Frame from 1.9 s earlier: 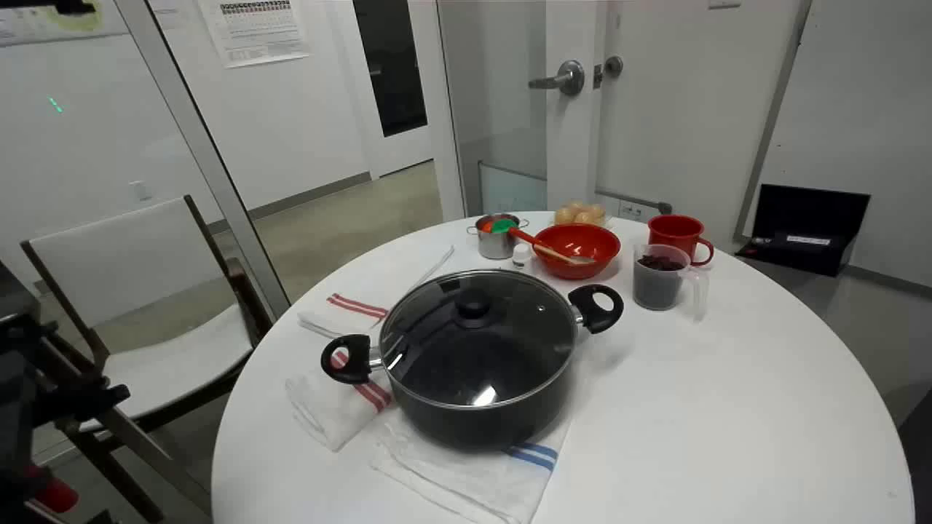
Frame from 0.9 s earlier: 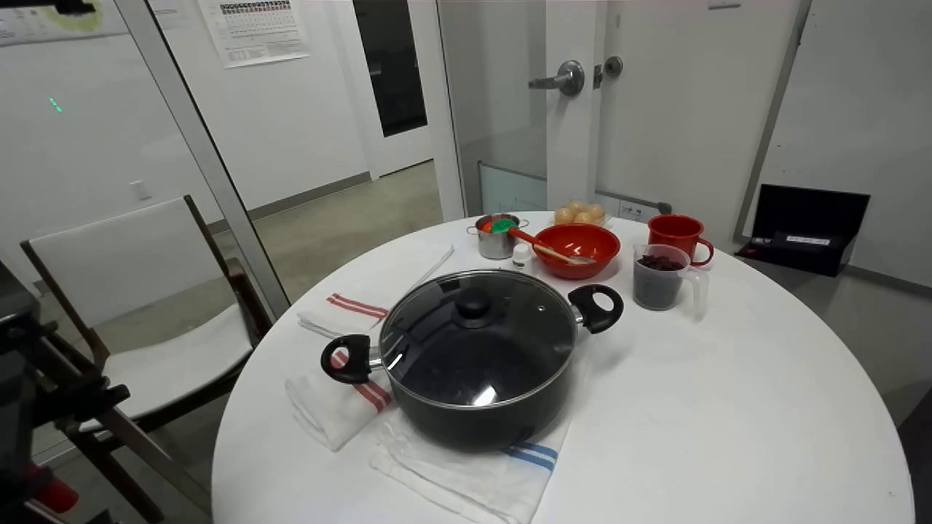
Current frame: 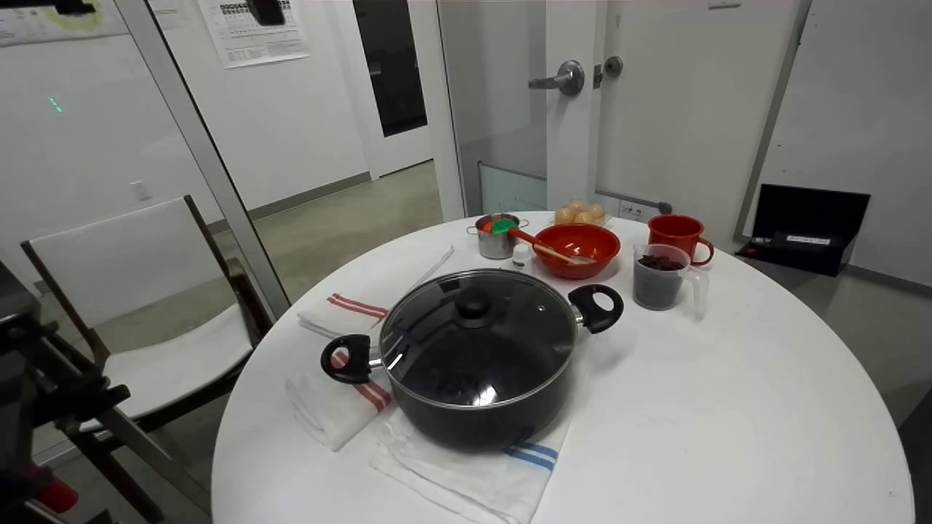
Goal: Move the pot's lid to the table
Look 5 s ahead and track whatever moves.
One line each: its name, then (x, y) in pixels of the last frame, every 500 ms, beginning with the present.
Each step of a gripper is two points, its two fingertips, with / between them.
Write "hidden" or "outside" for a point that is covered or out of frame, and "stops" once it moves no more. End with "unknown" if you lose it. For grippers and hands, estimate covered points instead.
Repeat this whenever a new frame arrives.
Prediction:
glass pot lid with black knob: (478, 336) (478, 336) (478, 336) (478, 336) (478, 336) (478, 336) (478, 336) (478, 336) (478, 336) (482, 332) (491, 316)
gripper: outside/(286, 26) (492, 114)/(413, 129) (527, 199)/(455, 203) (525, 252)/(458, 248) (510, 287)/(447, 275) (508, 309)/(446, 290) (511, 311)/(449, 291) (496, 311)/(462, 299) (495, 310)/(463, 299) (495, 308)/(464, 297) (505, 286)/(471, 275)

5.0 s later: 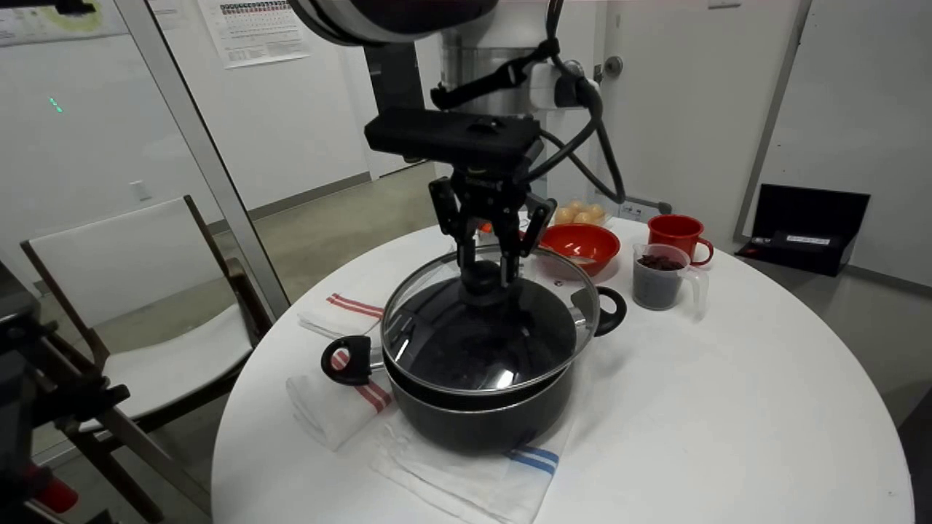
glass pot lid with black knob: (491, 316) (497, 266) (484, 189) (473, 159) (467, 167) (465, 176) (445, 199) (429, 226) (420, 257) (410, 288) (409, 290)
gripper: (505, 286)/(471, 275) (518, 233)/(480, 228) (501, 144)/(466, 150) (476, 129)/(446, 138) (472, 142)/(446, 151) (470, 151)/(445, 160) (456, 172)/(432, 180) (429, 206)/(406, 213) (414, 250)/(392, 256) (415, 268)/(393, 273) (416, 268)/(394, 274)

